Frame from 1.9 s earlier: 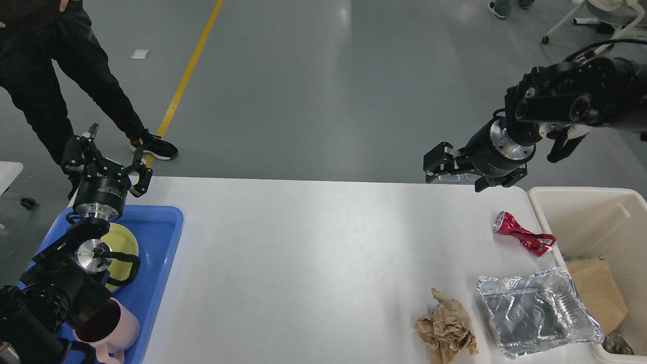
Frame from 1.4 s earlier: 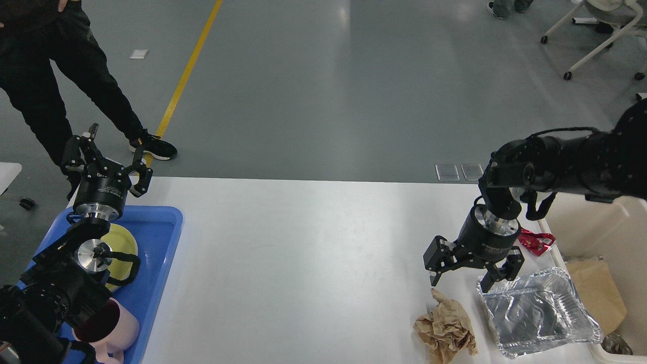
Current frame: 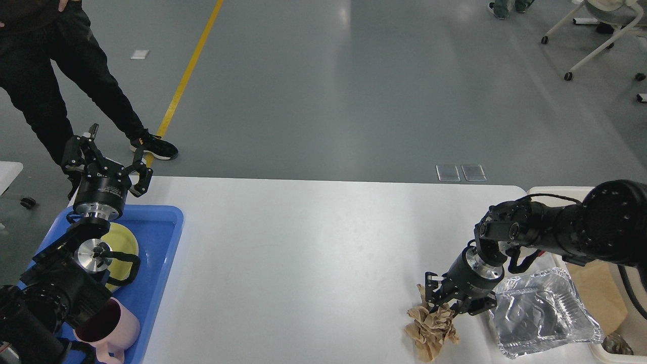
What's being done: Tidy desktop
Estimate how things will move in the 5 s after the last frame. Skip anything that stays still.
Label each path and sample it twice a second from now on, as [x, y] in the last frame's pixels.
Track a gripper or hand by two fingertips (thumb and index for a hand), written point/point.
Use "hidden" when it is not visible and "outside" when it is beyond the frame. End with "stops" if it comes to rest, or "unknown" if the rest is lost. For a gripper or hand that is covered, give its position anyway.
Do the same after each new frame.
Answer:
crumpled brown paper: [432, 325] [445, 235] [518, 133] [622, 223] hidden hidden hidden hidden hidden hidden hidden
hand on the left: outside outside outside outside outside [13, 53]/[9, 59] [33, 76]/[31, 82] [73, 102]/[71, 111] [115, 107]/[113, 116] [242, 65]/[236, 70] [274, 67]/[269, 74]
hand on the right: [60, 11]/[72, 4] [58, 12]/[71, 5] [48, 15]/[65, 10] [25, 23]/[47, 20] [42, 20]/[64, 17] [80, 9]/[98, 6] [113, 9]/[126, 4] [137, 17]/[151, 12] [193, 16]/[204, 11] outside outside
robot's right gripper: [438, 318]/[438, 318] [455, 214]/[455, 214] [540, 120]/[540, 120] [640, 208]/outside [640, 236]/outside [561, 175]/[600, 197] [461, 145]/[507, 153] [460, 218]/[510, 224] [481, 288]/[528, 292] [479, 313]/[522, 317] [499, 323]/[499, 323]

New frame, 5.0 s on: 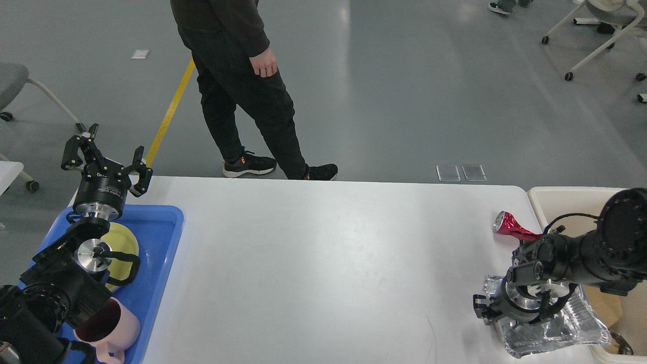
silver foil tray: [545, 313] [556, 291] [579, 191] [613, 148] [615, 228] [609, 299] [610, 309] stops
hand on the left: [277, 68]/[272, 75] [335, 45]/[341, 47] [329, 43]/[338, 43] [312, 43]/[312, 48] [281, 51]/[277, 57] [260, 61]/[256, 66] [237, 79]/[233, 85] [224, 86]/[221, 94] [230, 77]/[228, 85] stops
robot's right gripper: [499, 323]/[499, 323] [503, 294]/[503, 294] [519, 195]/[519, 195] [560, 137]/[560, 137] [611, 181]/outside [597, 196]/[637, 222] [566, 114]/[605, 142] [520, 138]/[563, 161] [535, 191]/[542, 229] [525, 199]/[516, 235] [523, 211]/[515, 237]

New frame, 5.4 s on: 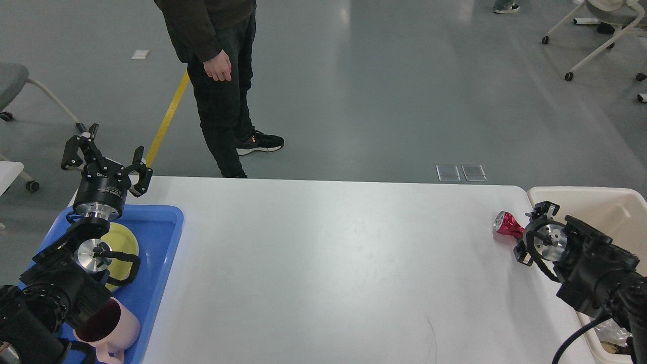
crushed red can: [525, 234] [525, 234] [525, 234] [524, 232] [528, 225] [531, 222] [531, 222] [531, 222] [531, 222] [530, 241] [524, 349]
hand on the left: [231, 74]/[228, 81] [231, 74]/[229, 81] [231, 74]/[229, 81] [231, 74]/[229, 81] [231, 74]/[229, 81] [227, 81]/[225, 89] [215, 101]/[213, 110] [269, 114]/[266, 123] [364, 130]/[360, 138] [502, 164]/[494, 174] [519, 197]/[511, 210]
robot's right gripper: [527, 216]/[518, 234] [520, 219]/[514, 233] [520, 220]/[515, 231] [519, 222]/[517, 229] [519, 224]/[517, 227] [517, 225]/[517, 225] [516, 210]/[511, 245] [488, 173]/[518, 202] [420, 154]/[463, 179] [416, 162]/[463, 182] [440, 193]/[487, 208]

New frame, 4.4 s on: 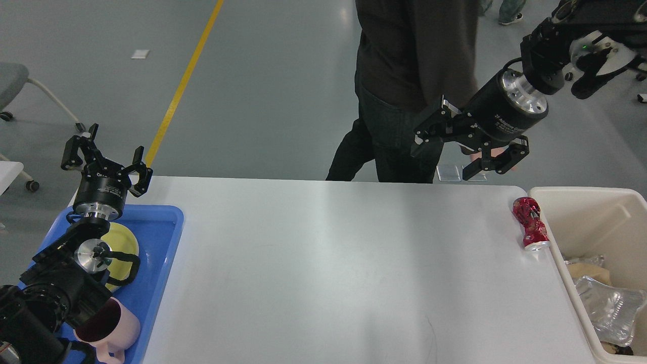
crushed red can: [531, 222] [525, 330] hidden [508, 329] [492, 309] [497, 312] [497, 312] [495, 312] [501, 306] [517, 224] [580, 157]
hand on the left: [498, 159]/[491, 168] [516, 191]/[508, 203] [569, 224]/[564, 246] [553, 280]/[537, 301] [509, 206]/[500, 224] [431, 151]/[424, 163] [378, 134]/[372, 142] [340, 139]/[335, 146] [303, 137]/[298, 144] [322, 114]/[318, 121] [331, 101]/[326, 108]
robot's right gripper: [413, 156]/[460, 177] [436, 186]/[482, 201] [452, 212]/[498, 228] [470, 224]/[517, 240] [471, 238]/[517, 254] [488, 284]/[532, 303] [484, 300]/[525, 322] [482, 291]/[517, 312] [495, 312]/[495, 312] [513, 215]/[513, 215] [554, 98]/[554, 98]

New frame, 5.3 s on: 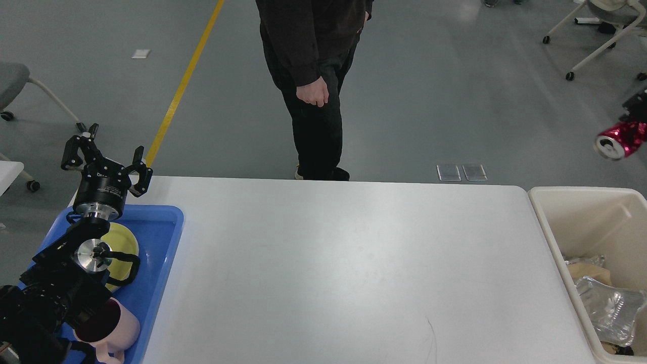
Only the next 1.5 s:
crushed red can: [626, 138] [640, 234] hidden hidden
hand on the left: [328, 98]/[322, 106] [352, 140]/[347, 149] [365, 160]/[356, 172] [398, 134]/[391, 141]
hand on the right: [364, 24]/[366, 21] outside [478, 72]/[485, 68] [617, 170]/[629, 182]
robot's right gripper: [641, 136]/[641, 136] [637, 215]/outside [614, 201]/[624, 240] [580, 110]/[550, 144]

